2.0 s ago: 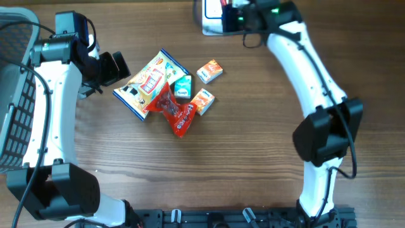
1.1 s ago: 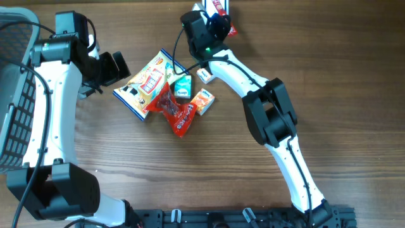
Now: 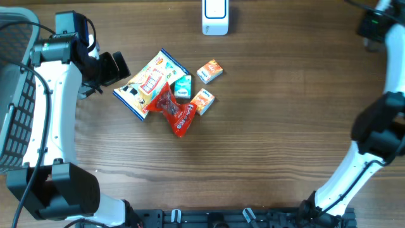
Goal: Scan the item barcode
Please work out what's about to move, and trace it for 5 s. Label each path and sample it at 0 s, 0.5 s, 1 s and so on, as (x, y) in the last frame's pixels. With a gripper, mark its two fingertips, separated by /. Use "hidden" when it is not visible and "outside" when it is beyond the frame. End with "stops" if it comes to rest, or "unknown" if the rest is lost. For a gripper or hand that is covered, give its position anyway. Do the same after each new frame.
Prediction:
robot's right gripper: (367, 27)/(368, 27) outside (396, 82)/outside (378, 69)/(404, 81) (289, 9)/(317, 15) (225, 53)/(244, 67) (200, 74)/(217, 91) (201, 68)/(214, 86) (204, 69)/(211, 80) (209, 72)/(209, 73) (217, 75)/(218, 75)

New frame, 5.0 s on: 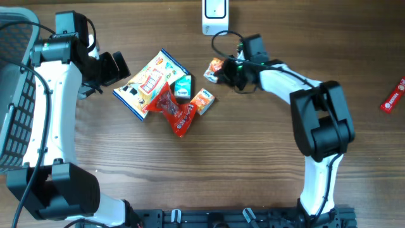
small orange tissue pack: (215, 70) (234, 60) (254, 51) (252, 42) (251, 40) (251, 39) (249, 35) (247, 30) (252, 14) (259, 11) hidden
robot's right gripper: (216, 75)/(217, 75) (239, 68)/(239, 68) (255, 57)/(255, 58) (254, 48)/(254, 48) (252, 46)/(252, 46) (252, 46)/(252, 46) (250, 41)/(250, 42) (248, 39)/(248, 40) (247, 18)/(247, 19) (263, 21)/(264, 22) (250, 13)/(252, 13)

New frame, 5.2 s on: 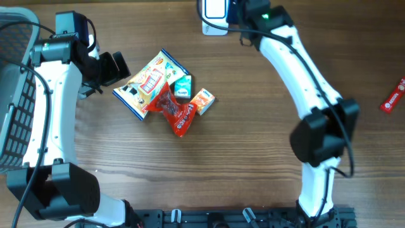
robot's right gripper: (240, 2)/(241, 3) (217, 12)/(218, 11) (225, 13)/(226, 13) outside (384, 24)/(385, 25) (402, 64)/(403, 65) (397, 77)/outside (390, 54)/outside (354, 5)/(375, 27) (232, 64)/(254, 75) (199, 97)/(221, 109)

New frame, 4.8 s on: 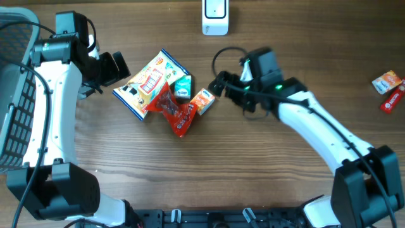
small orange tissue pack: (202, 101) (202, 101) (200, 100) (202, 96) (229, 74) (248, 53) (227, 57) (229, 55) (227, 53) (233, 49) (240, 46)
robot's right gripper: (208, 88)/(231, 100) (197, 98)/(216, 110) (196, 98)/(209, 109) (201, 103)/(201, 103) (231, 77)/(232, 78) (251, 56)/(250, 57) (227, 62)/(227, 63) (232, 59)/(232, 60) (230, 57)/(230, 56) (235, 54)/(234, 54) (245, 50)/(245, 50)

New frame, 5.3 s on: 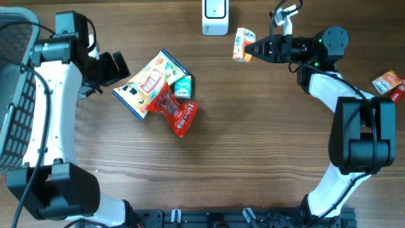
small orange tissue pack: (244, 45) (244, 43) (241, 35) (230, 38) hidden hidden hidden hidden hidden hidden hidden
robot's right gripper: (245, 50)/(245, 50) (245, 50)/(245, 50) (245, 36)/(245, 36) (233, 44)/(234, 45) (241, 41)/(243, 41) (237, 15)/(239, 16) outside (225, 9)/(227, 9) (227, 16)/(228, 16) (282, 2)/(284, 3) (402, 58)/(404, 59)

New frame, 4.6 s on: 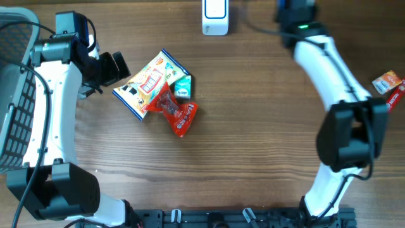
red candy bag: (173, 110) (173, 110) (173, 110) (173, 110) (173, 110) (173, 110) (173, 110) (173, 110) (176, 106) (195, 85) (222, 83)
robot's right gripper: (311, 6)/(313, 6) outside outside (399, 77)/outside (327, 20)/(345, 36) (205, 80)/(225, 71) (168, 110)/(181, 94) (166, 114)/(179, 101) (171, 111)/(173, 110) (176, 101)/(177, 101) (242, 75)/(242, 76)

